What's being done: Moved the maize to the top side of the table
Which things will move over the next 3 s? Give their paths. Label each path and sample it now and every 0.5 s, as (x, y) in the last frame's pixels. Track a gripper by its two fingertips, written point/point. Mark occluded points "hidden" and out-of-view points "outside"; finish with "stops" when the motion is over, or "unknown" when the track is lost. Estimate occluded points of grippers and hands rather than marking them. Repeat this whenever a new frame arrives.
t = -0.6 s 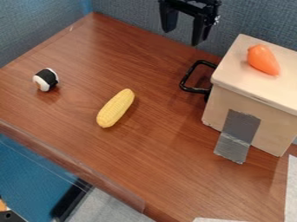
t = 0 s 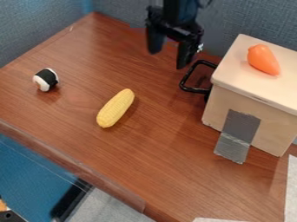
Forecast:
yellow corn cob: (116, 108) (116, 108) (114, 107) (111, 104) (113, 93) (123, 71) (133, 49)
black robot gripper: (154, 53)/(180, 68) (116, 77)/(143, 93) (93, 94)/(118, 110) (91, 102)/(111, 113) (94, 98)/(111, 106) (105, 76)/(121, 83) (116, 55)/(131, 61)

